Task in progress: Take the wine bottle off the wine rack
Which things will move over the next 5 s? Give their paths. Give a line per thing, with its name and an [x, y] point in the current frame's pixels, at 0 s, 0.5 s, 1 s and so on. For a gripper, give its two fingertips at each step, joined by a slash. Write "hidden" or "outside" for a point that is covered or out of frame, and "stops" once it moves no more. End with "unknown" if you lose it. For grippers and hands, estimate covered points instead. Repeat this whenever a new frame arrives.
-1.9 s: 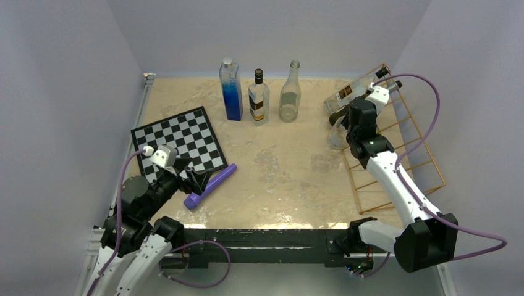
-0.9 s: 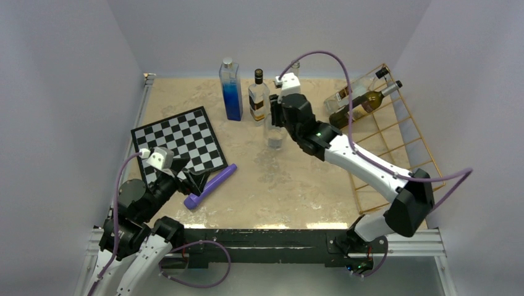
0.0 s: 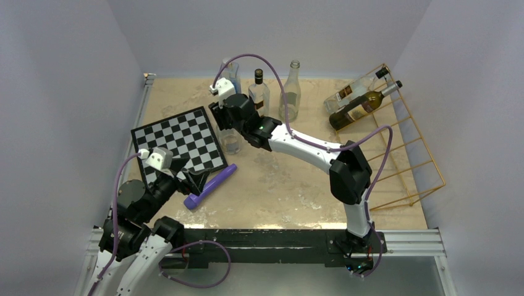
dark green wine bottle: [361, 107] [361, 107] [361, 107] [361, 107] [361, 107] [361, 107] [361, 106] [362, 105] [361, 102] [354, 109] [336, 116]
robot's right gripper: [215, 116]/[226, 109] [227, 85]/[249, 76] [306, 71]/[333, 76] [358, 79]/[380, 93] [376, 86]/[391, 98] [377, 80]/[390, 91] [383, 85]/[393, 94] [386, 84]/[390, 89] [387, 78]/[391, 83] [374, 88]/[379, 94] [356, 97]/[362, 101]

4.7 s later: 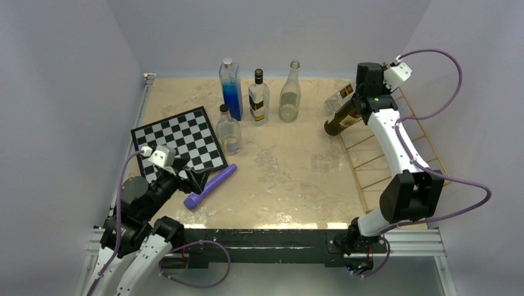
dark green wine bottle: [350, 112] [321, 120] [292, 127] [268, 130] [266, 129] stops
robot's right gripper: [371, 90]/[376, 95] [340, 100]/[347, 103] [285, 99]/[291, 96] [261, 111]/[265, 106] [255, 106]/[259, 101] [249, 105]/[260, 92] [269, 65]/[295, 58] [326, 44]/[350, 53] [355, 59]/[371, 69] [368, 63]/[381, 74] [371, 66]/[382, 78]

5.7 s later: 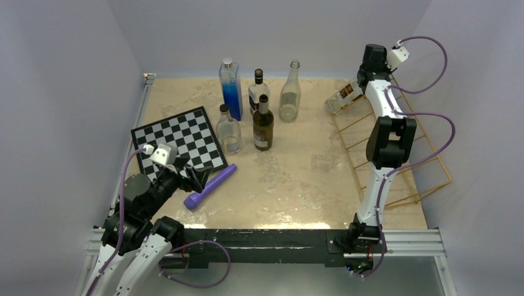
square clear bottle with gold label: [354, 92] [349, 91] [345, 85] [346, 80] [326, 103] [303, 128] [296, 130] stops
robot's right gripper: [374, 71]/[379, 76] [365, 64]/[371, 68] [354, 52]/[361, 55] [357, 46]/[366, 48] [329, 80]/[337, 79] [299, 106]/[305, 103] [290, 108]/[295, 104] [287, 109]/[295, 102] [291, 105]/[311, 90] [322, 128]/[346, 124] [318, 166]/[339, 166]

